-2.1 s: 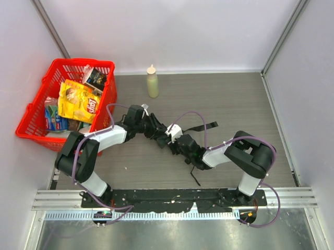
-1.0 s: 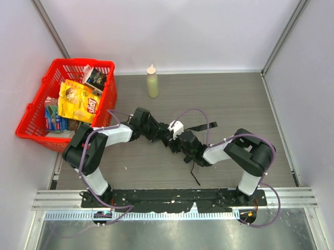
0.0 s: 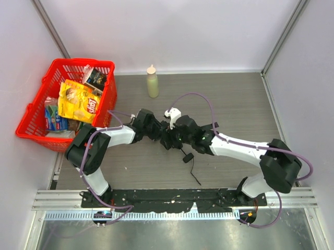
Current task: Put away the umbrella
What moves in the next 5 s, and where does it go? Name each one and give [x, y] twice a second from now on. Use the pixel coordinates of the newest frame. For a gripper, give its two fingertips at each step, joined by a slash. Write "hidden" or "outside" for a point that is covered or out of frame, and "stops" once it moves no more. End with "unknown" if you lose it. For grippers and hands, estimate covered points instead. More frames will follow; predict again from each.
robot's right gripper: [162, 142]/[172, 134] [165, 139]/[174, 133] [168, 139]/[173, 136] [163, 142]/[168, 140] [163, 141]/[167, 140] [159, 147]/[170, 138] [163, 144]/[173, 133] [166, 141]/[171, 137] [165, 142]/[170, 140] [166, 145]/[172, 143] [162, 135]/[172, 127]

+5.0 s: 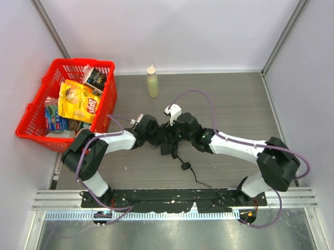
black folded umbrella: [167, 142] [167, 143] [168, 143] [169, 145] [168, 145] [166, 147] [165, 147] [165, 148] [166, 148] [166, 148] [163, 150]
robot's left gripper: [163, 141]/[168, 136] [164, 141]/[168, 136] [163, 141]/[167, 136] [162, 145]/[169, 137] [161, 144]/[169, 136] [160, 147]/[167, 140] [160, 148]/[167, 141] [160, 148]/[166, 142] [158, 147]/[166, 140] [159, 146]/[167, 139] [159, 150]/[166, 144]
robot's right gripper: [161, 136]/[172, 128] [163, 148]/[172, 138] [165, 143]/[170, 139] [166, 147]/[170, 144] [164, 145]/[167, 145] [165, 143]/[173, 139] [161, 152]/[170, 143] [164, 152]/[169, 146] [162, 151]/[166, 148] [162, 149]/[166, 148] [158, 153]/[169, 144]

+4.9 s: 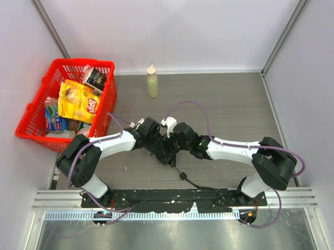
robot's left gripper: [159, 150]/[166, 144] [160, 151]/[166, 145] [158, 150]/[164, 144] [155, 152]/[166, 142] [157, 147]/[168, 138] [161, 144]/[167, 138] [163, 143]/[167, 139] [162, 148]/[166, 143] [161, 150]/[166, 145] [161, 153]/[166, 147] [159, 154]/[163, 148]
robot's right gripper: [159, 152]/[168, 144] [161, 159]/[171, 148] [162, 152]/[166, 148] [164, 154]/[168, 150] [166, 152]/[169, 150] [163, 151]/[166, 151] [163, 152]/[169, 150] [163, 155]/[172, 147] [161, 158]/[171, 149] [161, 159]/[170, 150] [160, 156]/[163, 153]

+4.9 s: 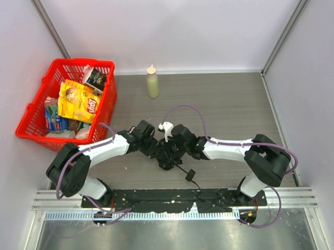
black folded umbrella: [166, 153] [166, 152] [166, 152] [165, 153] [164, 154] [169, 148] [169, 145] [167, 144] [166, 147] [165, 144] [162, 142]
robot's left gripper: [159, 154]/[163, 148] [161, 149]/[165, 144] [162, 148]/[166, 143] [159, 148]/[163, 144] [158, 147]/[162, 143] [153, 143]/[165, 133] [163, 140]/[173, 130] [167, 135]/[171, 132] [163, 139]/[167, 134] [160, 139]/[164, 134] [157, 130]/[161, 125]
robot's right gripper: [160, 156]/[163, 153] [161, 151]/[165, 149] [162, 151]/[166, 148] [158, 157]/[167, 151] [158, 156]/[164, 152] [168, 152]/[173, 150] [161, 145]/[164, 144] [160, 145]/[163, 145] [161, 148]/[169, 144] [166, 146]/[176, 141] [149, 147]/[159, 140]

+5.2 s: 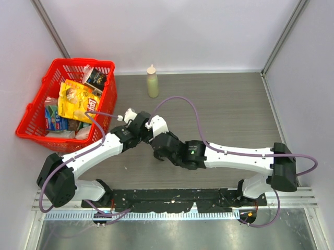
black folded umbrella: [161, 142] [164, 139] [165, 136] [164, 132] [163, 123] [161, 115] [160, 114] [156, 105] [147, 93] [144, 94] [141, 95]
robot's left gripper: [154, 134]/[159, 128] [155, 134]/[160, 128] [162, 126]/[165, 120] [158, 123]/[162, 119] [155, 114]/[157, 108] [155, 111]/[156, 104] [155, 108]/[155, 101] [149, 89]/[152, 86] [136, 73]/[143, 70] [131, 78]/[139, 75] [129, 80]/[137, 77]
robot's right gripper: [155, 143]/[161, 139] [161, 140]/[162, 140] [165, 138]/[165, 138] [162, 138]/[162, 138] [161, 144]/[169, 140] [160, 149]/[173, 139] [157, 138]/[157, 138] [153, 145]/[153, 145] [157, 134]/[169, 129] [145, 119]/[163, 116] [144, 111]/[153, 110]

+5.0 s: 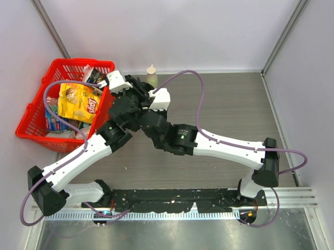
black folded umbrella: [141, 95] [145, 99] [152, 115] [153, 136] [150, 139] [146, 122] [144, 108] [143, 103] stops
robot's left gripper: [129, 80]/[137, 76] [131, 82]/[139, 80] [152, 96]/[160, 99] [160, 121]/[165, 125] [156, 124]/[161, 127] [138, 101]/[144, 99] [132, 91]/[137, 88] [129, 88]/[133, 84] [131, 89]/[135, 84] [133, 90]/[137, 86] [132, 91]/[137, 87]
robot's right gripper: [143, 111]/[154, 110] [161, 117]/[161, 117] [167, 141]/[167, 141] [178, 143]/[179, 142] [181, 147]/[182, 147] [167, 146]/[167, 146] [164, 144]/[164, 144] [152, 145]/[153, 145] [149, 131]/[160, 125] [149, 118]/[158, 112] [149, 114]/[149, 114]

